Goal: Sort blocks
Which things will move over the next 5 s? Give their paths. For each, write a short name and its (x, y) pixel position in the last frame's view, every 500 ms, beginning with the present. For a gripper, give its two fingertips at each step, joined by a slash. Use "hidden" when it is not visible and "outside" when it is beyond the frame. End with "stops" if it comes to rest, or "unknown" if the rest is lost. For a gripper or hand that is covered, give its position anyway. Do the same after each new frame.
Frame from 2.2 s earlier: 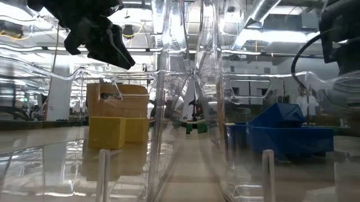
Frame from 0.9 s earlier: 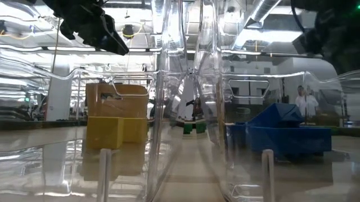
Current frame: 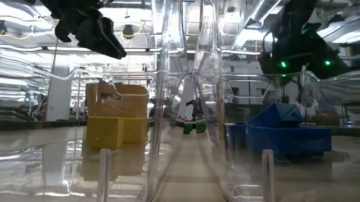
small green block: hidden hidden hidden hidden (296, 91) (247, 68) (237, 91) (239, 100) hidden hidden hidden
robot's left gripper: (127, 55)/(123, 57) (126, 55)/(122, 58) (125, 57)/(121, 59) (126, 56)/(122, 58) (127, 54)/(123, 57) (127, 55)/(123, 57) (125, 57)/(121, 59) (122, 61)/(117, 63) (122, 60)/(118, 63) (121, 62)/(116, 65) (120, 62)/(116, 65)
robot's right gripper: outside outside outside outside (304, 91)/(305, 91) (246, 70)/(248, 71) (231, 93)/(233, 93) (230, 108)/(233, 107) (230, 107)/(235, 106) (273, 89)/(277, 88) (313, 110)/(312, 107)

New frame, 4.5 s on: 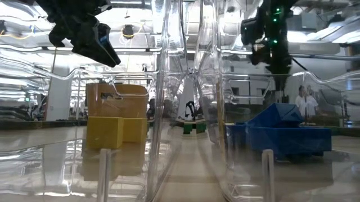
robot's left gripper: (121, 62)/(116, 65) (120, 62)/(116, 65) (121, 62)/(116, 65) (120, 63)/(114, 66) (120, 63)/(115, 65) (120, 63)/(114, 66) (120, 62)/(115, 65) (122, 60)/(117, 62) (134, 52)/(133, 51) (133, 60)/(132, 59) (139, 54)/(140, 52)
robot's right gripper: (278, 90)/(281, 89) (316, 111)/(314, 108) (336, 118)/(324, 111) (342, 126)/(332, 119) (338, 131)/(328, 125) (336, 129)/(333, 127) (289, 95)/(288, 93) (231, 89)/(232, 88) (227, 111)/(229, 109) (219, 69)/(224, 70) (224, 36)/(230, 41)

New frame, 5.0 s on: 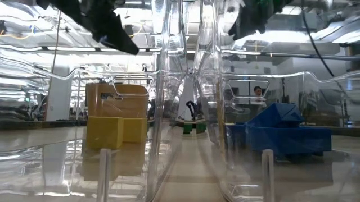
robot's left gripper: (140, 53)/(140, 51) (131, 63)/(131, 63) (116, 75)/(114, 74) (123, 92)/(111, 95) (125, 102)/(111, 105) (120, 111)/(103, 112) (127, 116)/(111, 117) (143, 113)/(130, 115) (142, 117)/(130, 118) (137, 131)/(125, 131) (132, 130)/(123, 130)
robot's right gripper: (222, 36)/(229, 40) (226, 34)/(233, 40) (236, 21)/(242, 26) (236, 22)/(242, 27) (238, 20)/(244, 26) (238, 21)/(243, 26) stops

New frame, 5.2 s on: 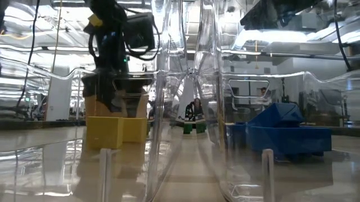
yellow cylinder block: hidden (128, 88) (123, 26) (91, 27) (77, 57) (90, 136) (56, 149) (20, 160) (42, 150) (49, 146) (51, 145)
robot's left gripper: (132, 123)/(122, 124) (141, 87)/(131, 91) (141, 14)/(129, 26) (117, 36)/(95, 53) (100, 55)/(62, 56) (106, 79)/(61, 78) (165, 34)/(150, 30) (173, 74)/(170, 72) (176, 107)/(171, 108) (185, 116)/(179, 120) (185, 121)/(179, 123)

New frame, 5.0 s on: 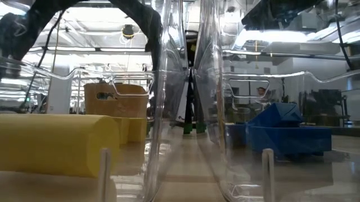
robot's left gripper: (185, 121)/(179, 123) (179, 131)/(172, 133) (180, 112)/(176, 113) (216, 83)/(216, 86) (225, 85)/(228, 87) (225, 103)/(229, 105) (223, 83)/(225, 86) (200, 87)/(204, 88) (197, 103)/(209, 104) (198, 113)/(212, 116) (204, 123)/(214, 129)
robot's right gripper: (240, 23)/(245, 29) (240, 23)/(245, 29) (240, 25)/(245, 30) (241, 25)/(246, 30) (241, 21)/(247, 26) (243, 16)/(249, 20) (251, 9)/(257, 14) (269, 2)/(275, 7) outside/(282, 0) stops

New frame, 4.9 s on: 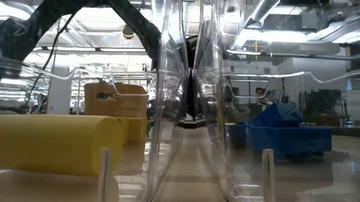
blue block: hidden hidden (226, 73) (243, 38) (248, 87) (242, 114) stops
clear plastic bin: (281, 121) (281, 121) (281, 121) (281, 121) (275, 120) (266, 120) stops
robot's left gripper: (202, 122)/(213, 128) (204, 127)/(207, 129) (207, 84)/(209, 85) (232, 43)/(228, 39) (238, 95)/(236, 95) (236, 35)/(232, 25) (174, 36)/(168, 30) (141, 52)/(138, 49) (140, 57)/(139, 56) stops
robot's right gripper: outside/(282, 1) outside/(282, 1) outside/(282, 1) outside/(281, 1) outside/(281, 1) outside/(280, 4) (262, 64)/(264, 65) (248, 104)/(238, 104) (235, 116)/(221, 117) (230, 118)/(211, 119) (233, 128)/(218, 128)

